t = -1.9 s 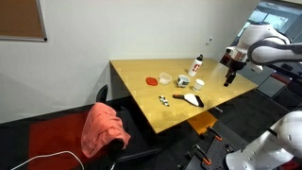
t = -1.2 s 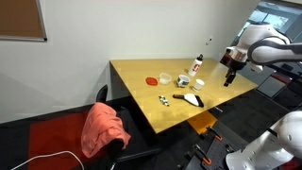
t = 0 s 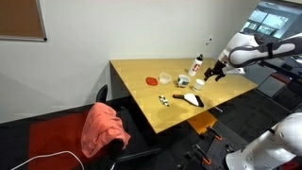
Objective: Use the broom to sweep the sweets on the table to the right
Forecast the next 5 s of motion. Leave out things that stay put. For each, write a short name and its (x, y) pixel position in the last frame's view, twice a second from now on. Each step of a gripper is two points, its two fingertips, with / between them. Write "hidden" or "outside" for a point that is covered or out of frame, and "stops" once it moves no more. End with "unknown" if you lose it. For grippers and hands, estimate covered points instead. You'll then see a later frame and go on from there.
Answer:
gripper: (215, 80)/(205, 80) (215, 81)/(204, 80) (206, 86)/(195, 81) (199, 89)/(190, 82) (199, 88)/(191, 81) (197, 88)/(192, 81) (192, 96)/(188, 88) (190, 96)/(186, 89) (188, 97)/(184, 90) (184, 97)/(181, 90) (182, 98)/(179, 91)

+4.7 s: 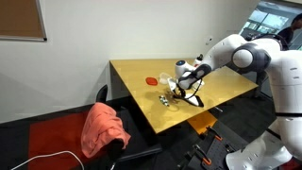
white hand broom with black bristles: (190, 99) (190, 99) (190, 99) (190, 99) (190, 98) (190, 97) (190, 96) (192, 94) (190, 91) (185, 89) (180, 89)
gripper: (183, 97)/(180, 90) (181, 99)/(178, 92) (182, 100)/(179, 94) (182, 100)/(180, 94) (183, 98)/(181, 95) (183, 98)/(182, 95) (184, 98)/(182, 95) (187, 96)/(184, 93) (189, 93)/(185, 90) (187, 92)/(183, 90) (186, 94)/(181, 94)

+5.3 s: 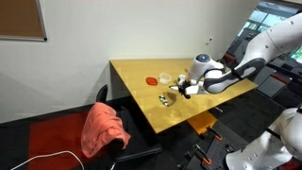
white hand broom with black bristles: (179, 90) (172, 91) (166, 92) (164, 93) (166, 94) (168, 95) (171, 93) (170, 94) (169, 95) (173, 96) (177, 97)
gripper: (186, 94)/(181, 94) (182, 92)/(178, 92) (175, 93)/(172, 95) (173, 94)/(172, 97) (173, 94)/(172, 98) (176, 92)/(177, 95) (180, 88)/(182, 91) (180, 89)/(181, 92) (178, 89)/(179, 92) (180, 90)/(182, 93) (185, 91)/(187, 94)

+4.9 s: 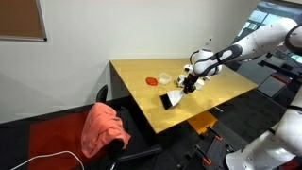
white hand broom with black bristles: (176, 97) (182, 97) (188, 96) (187, 93) (178, 86) (171, 86) (172, 91) (179, 93) (186, 94) (191, 96) (183, 91)
gripper: (184, 91)/(186, 94) (190, 91)/(192, 93) (196, 90)/(198, 93) (196, 89)/(198, 92) (187, 83)/(189, 85) (179, 83)/(180, 86) (181, 87)/(182, 90) (187, 89)/(188, 92) (194, 91)/(196, 93) (200, 91)/(202, 94) (196, 90)/(198, 92)

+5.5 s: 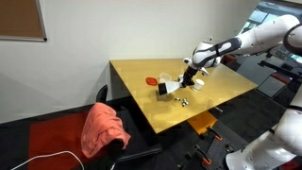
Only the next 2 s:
white hand broom with black bristles: (174, 86) (162, 85) (158, 91) (157, 92) (157, 93)
gripper: (183, 85)/(184, 87) (171, 85)/(171, 88) (168, 93)/(167, 95) (166, 99)/(164, 102) (170, 88)/(167, 93)

